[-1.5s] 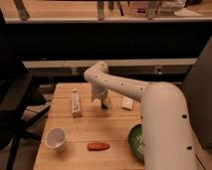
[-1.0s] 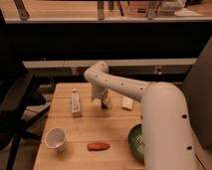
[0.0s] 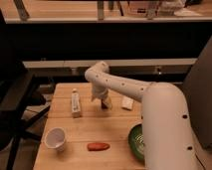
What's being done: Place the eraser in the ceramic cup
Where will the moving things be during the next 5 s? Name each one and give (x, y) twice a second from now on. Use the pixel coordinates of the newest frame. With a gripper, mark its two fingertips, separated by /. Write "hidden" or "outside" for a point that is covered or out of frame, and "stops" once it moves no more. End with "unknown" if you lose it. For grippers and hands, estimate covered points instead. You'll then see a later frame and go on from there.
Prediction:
black eraser: (105, 105) (105, 105) (105, 105) (105, 104) (105, 103) (106, 103) (106, 102) (106, 101) (104, 103) (101, 104) (99, 105)
robot's right gripper: (109, 108)/(91, 101) (111, 105)/(93, 100) (112, 104)/(93, 100) (113, 102)/(95, 98) (114, 103)/(97, 99) (110, 102)/(102, 100) (106, 100)/(105, 100) (106, 99)/(105, 98) (105, 98)/(104, 98) (104, 98)/(102, 98) (100, 100)/(99, 100)

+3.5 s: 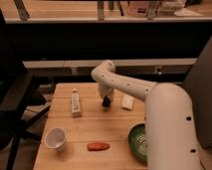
black eraser: (106, 101) (104, 103) (101, 104) (99, 105) (96, 107) (94, 108) (91, 110) (89, 111) (86, 112) (84, 114) (81, 115)
robot's right gripper: (106, 99)/(105, 98) (105, 98)/(104, 98) (104, 98)/(102, 98) (100, 100)/(99, 100) (98, 101)/(96, 101) (95, 101)/(93, 101) (91, 103)/(90, 103) (89, 104)/(87, 104) (85, 106)/(83, 106) (82, 108)/(81, 108) (79, 111)/(78, 112)

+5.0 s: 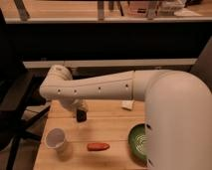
black eraser: (81, 115) (80, 117) (78, 118) (77, 120) (75, 121) (74, 123) (73, 124) (71, 126) (70, 127) (68, 128) (67, 130)
robot's right gripper: (79, 111)/(78, 112) (75, 116)/(74, 116) (68, 120)/(66, 120) (62, 124)/(61, 124) (59, 126)/(58, 127) (59, 127)/(57, 128) (59, 128)/(57, 129) (60, 128)/(58, 129) (61, 128)/(59, 129) (61, 127)/(60, 128) (62, 127)/(60, 128)

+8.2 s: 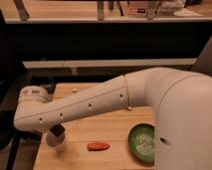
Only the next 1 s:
black eraser: (57, 130) (54, 133) (53, 135)
robot's right gripper: (52, 126)/(49, 129) (50, 128)/(33, 144) (55, 124)/(34, 144)

